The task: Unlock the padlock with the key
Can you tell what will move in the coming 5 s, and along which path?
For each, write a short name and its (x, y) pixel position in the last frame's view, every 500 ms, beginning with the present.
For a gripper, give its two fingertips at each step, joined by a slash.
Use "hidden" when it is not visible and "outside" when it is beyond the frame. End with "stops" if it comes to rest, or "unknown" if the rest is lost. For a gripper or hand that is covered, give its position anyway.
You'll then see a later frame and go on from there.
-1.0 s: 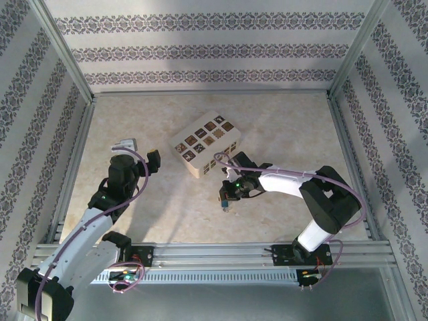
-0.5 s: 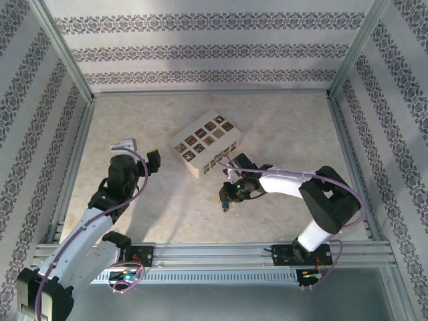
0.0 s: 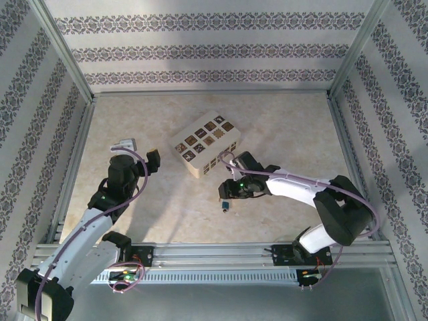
robot's left gripper: (127, 154)/(152, 151) (128, 157)/(153, 153) (128, 158)/(152, 155) (124, 160)/(149, 155) (122, 161)/(147, 156) (117, 160)/(143, 156) (116, 160)/(142, 155) (115, 160)/(141, 156) (112, 163)/(137, 159) stops
robot's right gripper: (221, 195)/(229, 195) (221, 189)/(241, 187) (227, 181)/(248, 178) (242, 166)/(264, 164) (267, 153)/(291, 155) (279, 152)/(305, 154) (287, 153)/(312, 156) (280, 153)/(303, 154) (276, 152)/(298, 152) (280, 144)/(303, 146) (281, 145)/(304, 147)

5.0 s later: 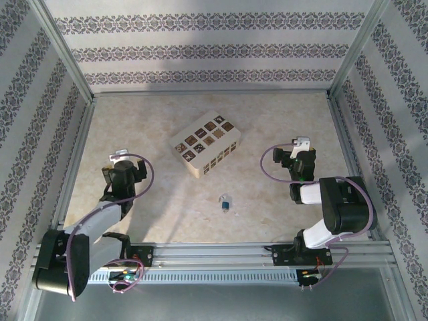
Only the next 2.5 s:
robot's left gripper: (112, 166)/(136, 161) (119, 159)/(143, 156) (127, 156)/(150, 156) (127, 147)/(150, 147) stops

